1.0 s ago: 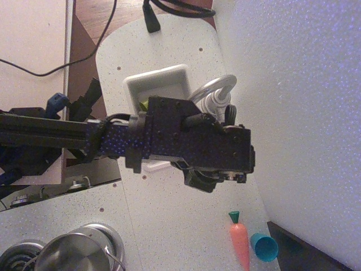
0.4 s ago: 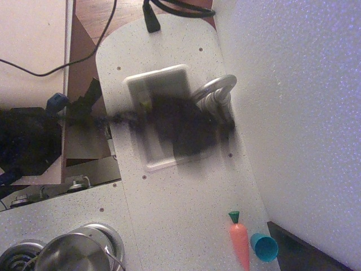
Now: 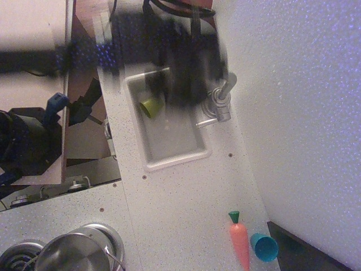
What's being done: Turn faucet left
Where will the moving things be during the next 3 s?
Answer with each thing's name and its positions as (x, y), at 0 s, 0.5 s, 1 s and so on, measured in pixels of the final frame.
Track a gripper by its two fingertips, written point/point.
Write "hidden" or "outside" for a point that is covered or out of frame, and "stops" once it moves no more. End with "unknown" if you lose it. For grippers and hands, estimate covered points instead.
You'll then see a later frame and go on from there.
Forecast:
black robot gripper: (184, 72)/(152, 82) (179, 62)/(148, 71) (175, 58)/(143, 68) (163, 9)/(136, 22) (155, 12)/(121, 25) (165, 65)/(132, 75) (176, 93)/(144, 103)

